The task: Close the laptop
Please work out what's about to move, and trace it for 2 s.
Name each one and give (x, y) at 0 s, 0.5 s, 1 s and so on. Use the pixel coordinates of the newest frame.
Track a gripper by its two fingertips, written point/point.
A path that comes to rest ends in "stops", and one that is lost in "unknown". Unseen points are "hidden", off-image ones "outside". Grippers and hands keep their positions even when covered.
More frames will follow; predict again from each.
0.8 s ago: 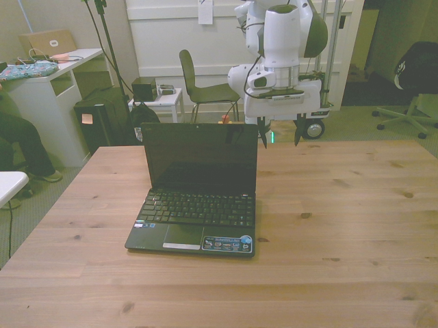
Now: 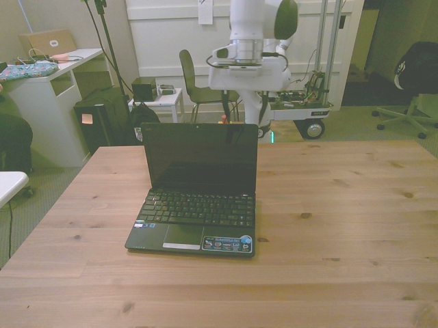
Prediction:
robot gripper: (229, 123)/(259, 125) (186, 125)/(214, 126) (179, 129)/(209, 130) (170, 137)/(190, 137) (161, 144)/(172, 144)

